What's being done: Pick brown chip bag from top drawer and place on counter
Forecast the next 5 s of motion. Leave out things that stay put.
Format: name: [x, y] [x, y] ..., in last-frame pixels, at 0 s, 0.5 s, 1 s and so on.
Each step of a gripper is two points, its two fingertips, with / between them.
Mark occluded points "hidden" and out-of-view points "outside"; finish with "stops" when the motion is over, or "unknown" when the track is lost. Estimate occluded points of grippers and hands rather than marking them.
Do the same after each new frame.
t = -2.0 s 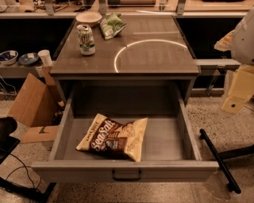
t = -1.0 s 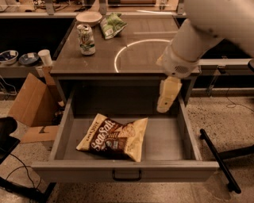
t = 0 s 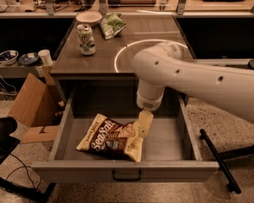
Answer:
brown chip bag: [114, 138] [114, 138] [114, 138] [114, 138] [114, 138] [113, 137] [113, 136] [120, 137] [136, 140] [169, 110] [184, 74]
robot gripper: [142, 137]/[141, 128] [140, 142]/[139, 132] [136, 143]/[135, 132] [125, 144]/[126, 133] [117, 146]/[119, 136] [118, 147]/[119, 138] [119, 146]/[120, 140] [124, 145]/[124, 141] [137, 148]/[137, 144] [168, 122]/[168, 117] [185, 87]/[184, 84]

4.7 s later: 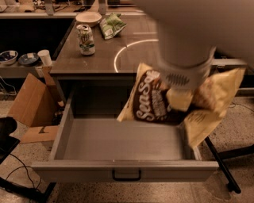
brown chip bag: [181, 100] [185, 61] [185, 40] [181, 26] [177, 10] [167, 10] [150, 14] [150, 16] [150, 17] [151, 47] [151, 47]
robot gripper: [179, 113]/[178, 109] [188, 74]/[187, 71] [189, 55]/[187, 52] [185, 41]/[184, 38] [181, 21]/[180, 18] [169, 19]/[169, 16] [154, 23]/[153, 21] [153, 25]/[152, 21] [153, 26]/[152, 21] [148, 32]/[149, 21] [151, 27]/[152, 15]

